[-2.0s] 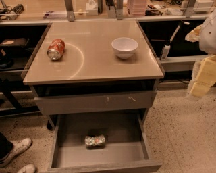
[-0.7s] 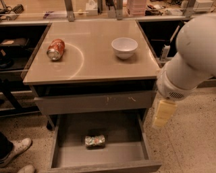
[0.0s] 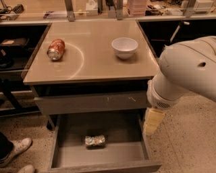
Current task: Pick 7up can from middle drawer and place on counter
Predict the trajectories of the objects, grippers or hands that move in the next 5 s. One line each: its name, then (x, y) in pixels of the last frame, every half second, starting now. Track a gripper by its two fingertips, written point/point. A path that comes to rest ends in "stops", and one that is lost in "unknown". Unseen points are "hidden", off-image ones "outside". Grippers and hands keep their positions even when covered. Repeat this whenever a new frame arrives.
robot gripper: (147, 134)/(149, 83) (132, 142)/(135, 97) (123, 147)/(127, 107) (115, 152)/(120, 115) (110, 155)/(116, 120) (106, 156)/(112, 122) (103, 153)/(110, 120) (99, 151)/(107, 120) (95, 151)/(103, 122) (91, 152)/(98, 124) (89, 154)/(97, 125)

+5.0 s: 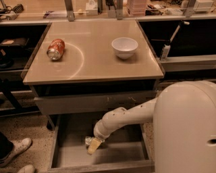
green and silver 7up can: (95, 141) (95, 141) (95, 141) (95, 141) (94, 142) (93, 143) (93, 143) (94, 142) (96, 140) (102, 134) (102, 130)
robot gripper: (89, 154)/(97, 125) (90, 155)/(98, 128) (91, 156)/(98, 129) (91, 156)/(98, 132) (91, 151)/(96, 135) (91, 148)/(95, 138) (91, 148)/(95, 138) (92, 148)/(96, 137) (93, 147)/(98, 135) (99, 141)/(104, 129) (99, 137)/(103, 124)

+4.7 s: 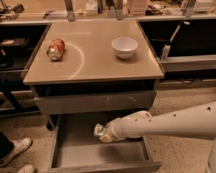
green and silver 7up can: (104, 132) (101, 129) (97, 126) (92, 120) (90, 117) (89, 110) (87, 103) (86, 94) (85, 78) (84, 64) (83, 58)
robot gripper: (101, 139)/(106, 127) (98, 136)/(102, 123) (94, 133)/(99, 120) (89, 127)/(94, 114) (87, 124)/(92, 110) (85, 118)/(90, 103) (84, 112)/(89, 96) (83, 103)/(88, 87) (82, 86)/(87, 71) (81, 72)/(86, 58) (79, 65)/(85, 51)

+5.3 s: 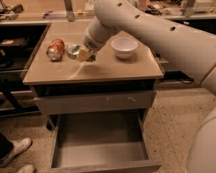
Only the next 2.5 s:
robot gripper: (78, 60)/(84, 47) (78, 61)/(83, 48) (77, 62)/(82, 49) (77, 63)/(82, 50) (76, 63)/(82, 50) (75, 69)/(84, 43)

